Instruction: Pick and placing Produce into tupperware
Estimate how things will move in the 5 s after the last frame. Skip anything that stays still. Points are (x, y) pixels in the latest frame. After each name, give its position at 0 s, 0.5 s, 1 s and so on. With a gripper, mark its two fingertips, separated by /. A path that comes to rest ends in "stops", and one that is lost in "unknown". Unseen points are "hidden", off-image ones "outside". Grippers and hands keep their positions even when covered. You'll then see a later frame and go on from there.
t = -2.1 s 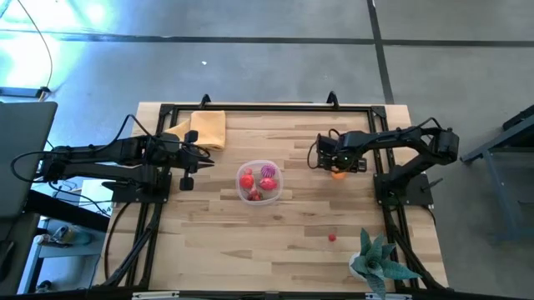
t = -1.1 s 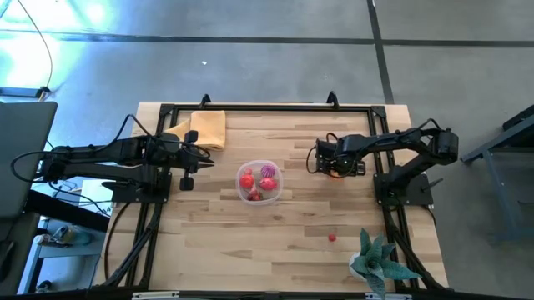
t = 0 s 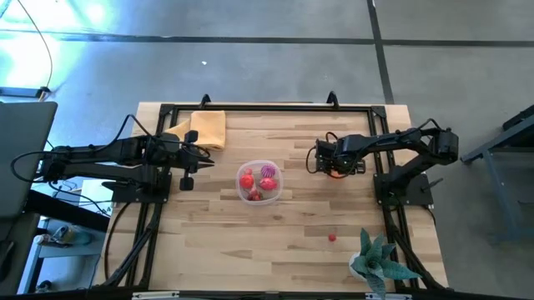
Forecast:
orange toy fruit: (337, 172) (326, 171) hidden (275, 150) (259, 165) (256, 170) stops
robot's right gripper: (329, 172)/(341, 173) (316, 172)/(327, 173) (288, 150)/(297, 147) (266, 158)/(271, 149) (255, 176)/(257, 165) (253, 179)/(256, 168) stops

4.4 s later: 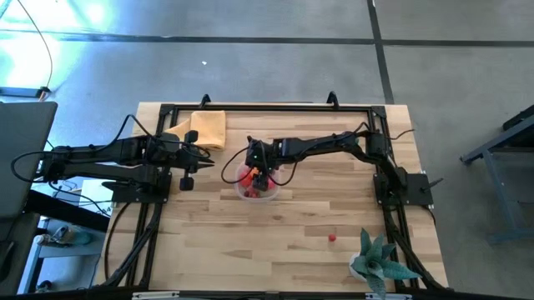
robot's right gripper: (252, 180)/(255, 168) (253, 182)/(256, 170) (253, 181)/(256, 167) (254, 181)/(256, 167) (255, 178)/(258, 164) (285, 166)/(289, 151) (315, 148)/(323, 134) (335, 146)/(350, 142) (345, 143)/(360, 144) stops

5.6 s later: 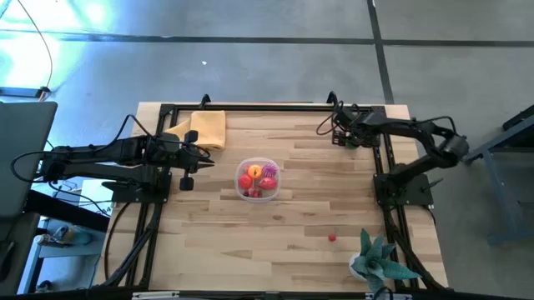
green toy vegetable: (351, 142) (351, 142) (351, 142) (348, 144) (346, 146) (326, 142) (299, 136) (287, 141) (269, 150) (261, 168) (261, 174)
robot's right gripper: (344, 143)/(358, 144) (343, 142)/(356, 143) (344, 141)/(356, 142) (343, 142)/(355, 143) (340, 144)/(352, 145) (322, 147)/(332, 146) (293, 138)/(296, 134) (285, 144)/(286, 135) (261, 160)/(263, 149) (255, 178)/(258, 167) (258, 182)/(260, 170)

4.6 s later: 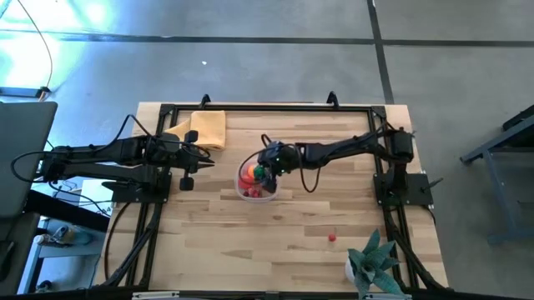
robot's right gripper: (255, 180)/(258, 169) (258, 181)/(260, 170) (258, 180)/(261, 168) (257, 180)/(260, 167) (279, 173)/(284, 159) (315, 195)/(326, 184) (336, 212)/(351, 205) (328, 237)/(342, 233) (327, 241)/(341, 239) stops

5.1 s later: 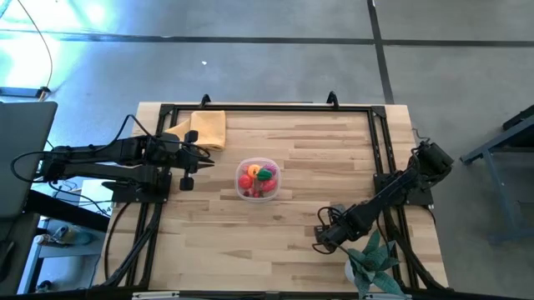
robot's right gripper: (328, 239)/(340, 237) (329, 241)/(340, 239) (329, 242)/(338, 241) (329, 241)/(336, 240) (327, 239)/(333, 238) (327, 238)/(332, 237) (315, 230)/(320, 228) (276, 187)/(279, 183) (253, 186)/(255, 181) (254, 192)/(254, 186) (254, 191)/(254, 185)

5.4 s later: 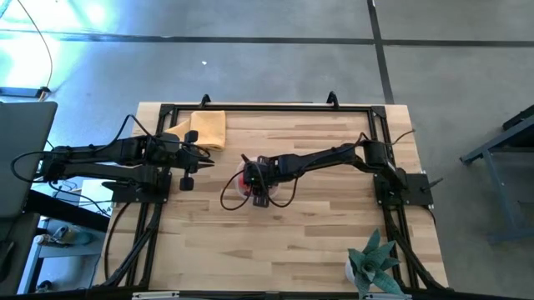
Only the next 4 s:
robot's right gripper: (253, 191)/(254, 183) (253, 188)/(254, 179) (283, 174)/(286, 166) (327, 178)/(331, 171) (304, 163)/(303, 155) (352, 130)/(353, 123) (356, 142)/(356, 140) (359, 146)/(359, 146) (345, 153)/(345, 153)

